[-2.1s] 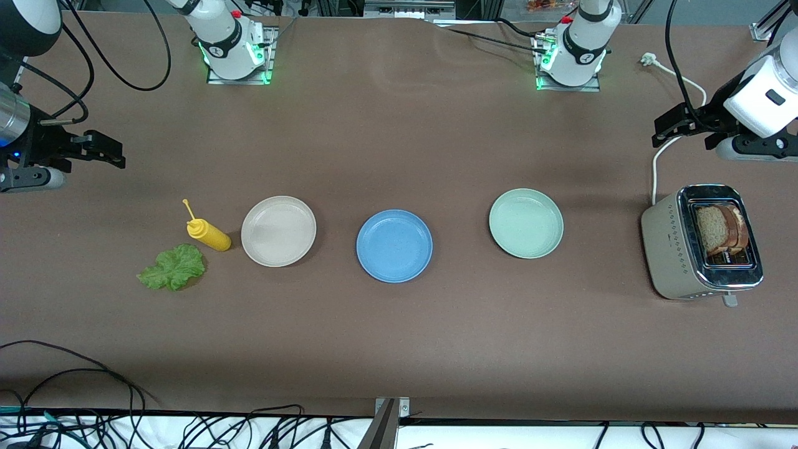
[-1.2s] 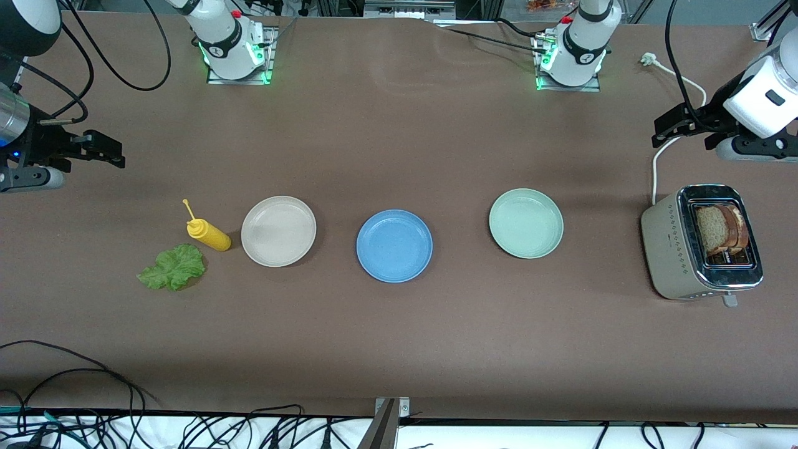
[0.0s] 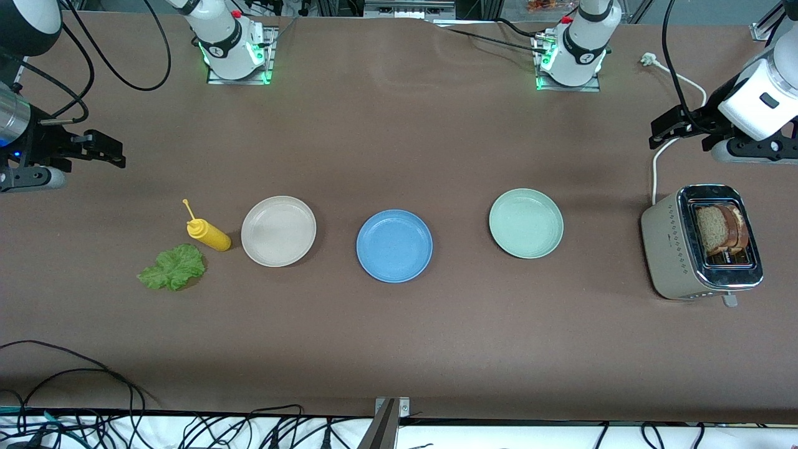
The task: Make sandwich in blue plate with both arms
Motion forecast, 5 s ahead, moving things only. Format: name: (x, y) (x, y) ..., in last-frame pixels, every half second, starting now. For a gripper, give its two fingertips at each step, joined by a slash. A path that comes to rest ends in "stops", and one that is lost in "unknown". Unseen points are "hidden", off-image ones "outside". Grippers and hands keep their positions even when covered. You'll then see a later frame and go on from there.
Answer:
robot's left gripper: (652, 144)/(701, 146) (654, 145)/(702, 147) (653, 149)/(702, 151) (674, 181)/(721, 179) (687, 219)/(731, 214) (693, 237)/(736, 232) (701, 257)/(745, 254) (703, 261)/(744, 260) (701, 258)/(739, 256) (698, 252)/(731, 250) (695, 242)/(727, 242)

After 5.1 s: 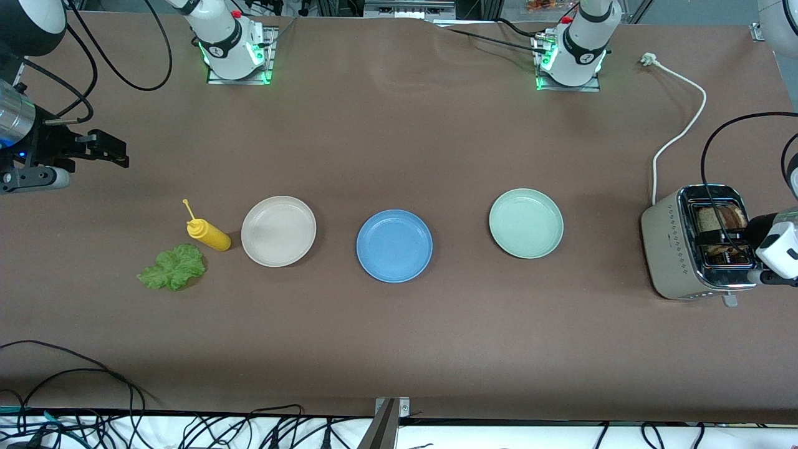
slice of brown bread: (711, 232) (711, 232) (713, 233) (720, 234) (726, 235) (739, 235) (746, 232) (728, 225) (668, 224) (606, 219) (538, 202)
robot's left gripper: (698, 240)/(731, 240) (714, 229)/(739, 231) (726, 231)/(731, 231) (732, 233)/(737, 234) (738, 236)/(741, 236) (762, 232)/(766, 233) (775, 222)/(780, 223) (754, 214)/(758, 215) (698, 216)/(702, 217) (619, 210)/(623, 211) (550, 191)/(554, 191)

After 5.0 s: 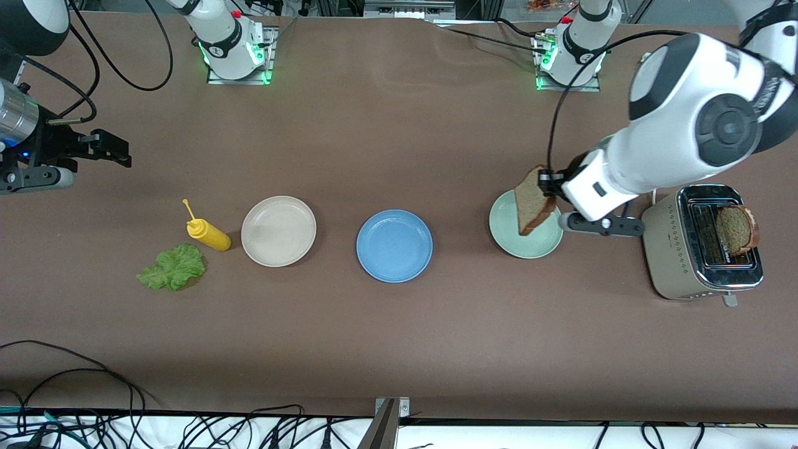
slice of brown bread: (535, 201) (485, 204) (436, 207) (417, 214) (399, 220) (383, 227) (386, 234) (389, 242) (392, 246) (397, 247) (399, 244)
robot's left gripper: (548, 190)/(552, 191) (501, 192)/(505, 193) (447, 199)/(450, 199) (410, 207)/(413, 207) (395, 213)/(398, 214) (390, 222)/(393, 222) (390, 227)/(395, 228) (398, 237)/(403, 237) (393, 236)/(410, 238) (397, 234)/(430, 238) (422, 221)/(458, 226)

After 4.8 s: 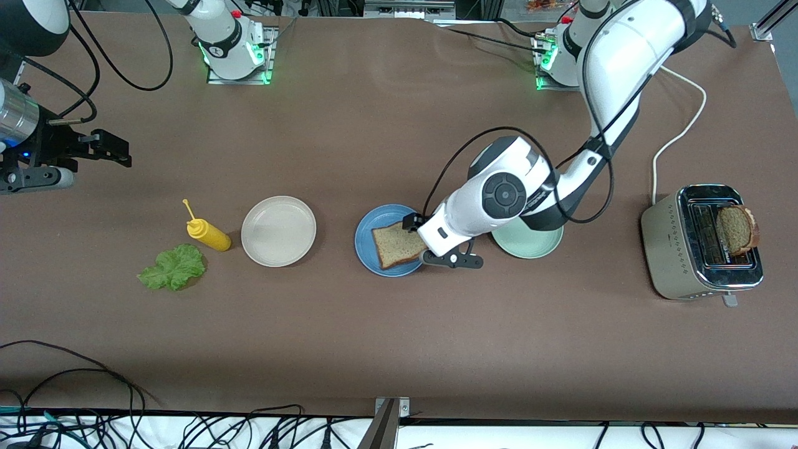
green lettuce leaf: (173, 268) (173, 268) (173, 268) (173, 268) (173, 268) (173, 268) (170, 268) (170, 266) (169, 259) (160, 245) (141, 225)
robot's left gripper: (411, 227)/(446, 232) (471, 218)/(511, 218) (543, 204)/(590, 204) (580, 186)/(629, 185) (613, 175)/(666, 172) (649, 161)/(701, 161) (668, 143)/(719, 146) (671, 143)/(722, 145) (669, 143)/(720, 146) stops
robot's right gripper: (77, 167)/(127, 163) (81, 176)/(129, 171) (78, 207)/(124, 198) (104, 253)/(143, 242) (140, 287)/(172, 273) (150, 287)/(179, 273) (158, 289)/(182, 278) (174, 284)/(176, 283) (176, 275)/(178, 274) (169, 260)/(171, 259) (152, 241)/(154, 240)

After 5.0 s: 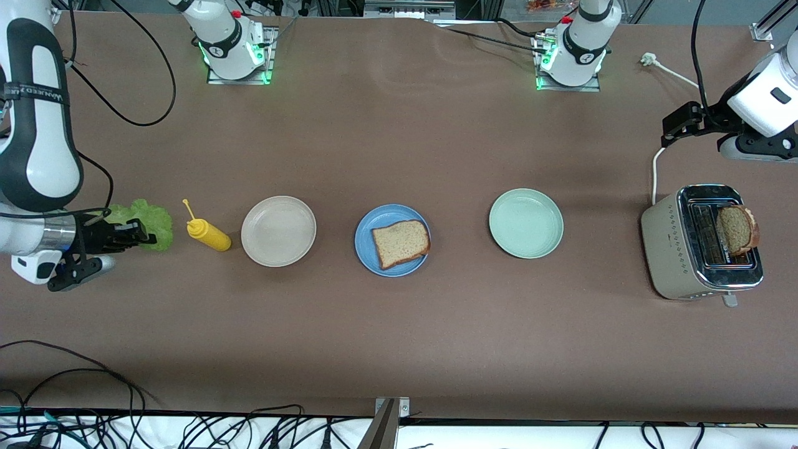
green lettuce leaf: (140, 224) (153, 204) (220, 191) (298, 186) (370, 192) (403, 221) (411, 236) (408, 240) (405, 244) (402, 255) (398, 262)
robot's right gripper: (151, 240)/(153, 239) (164, 223)/(166, 222) (238, 211)/(240, 211) (307, 210)/(310, 210) (369, 215)/(372, 216) (399, 245)/(401, 247) (410, 260)/(412, 261) (402, 264)/(404, 265) (399, 262)/(401, 263) (389, 258)/(408, 266) (378, 256)/(411, 266)

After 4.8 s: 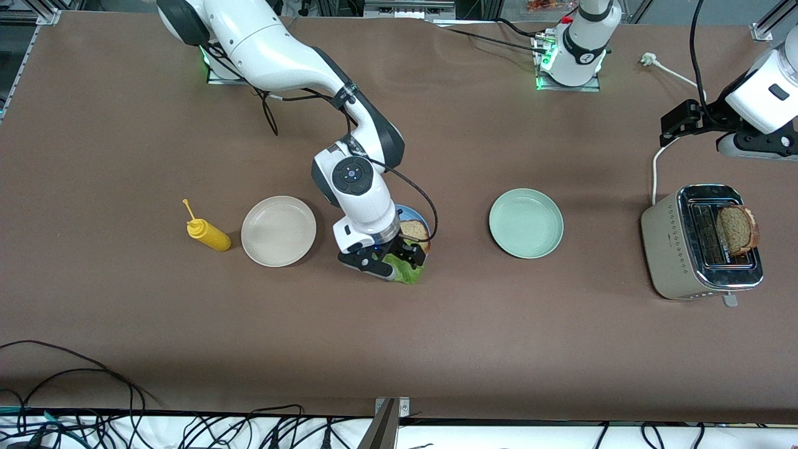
robot's left gripper: (663, 141)/(715, 146) (663, 141)/(715, 146) (663, 142)/(715, 146) (665, 149)/(717, 154) (680, 166)/(732, 168) (682, 171)/(733, 173) (670, 168)/(721, 171) (658, 158)/(710, 163) (651, 155)/(703, 161) stops
robot's right gripper: (381, 256)/(413, 266) (356, 254)/(392, 259) (293, 251)/(334, 247) (223, 245)/(264, 229) (166, 236)/(205, 211) (141, 239)/(172, 204) (135, 241)/(151, 201) (159, 252)/(167, 214) (170, 248)/(172, 212) (187, 248)/(188, 215) (196, 250)/(197, 219)

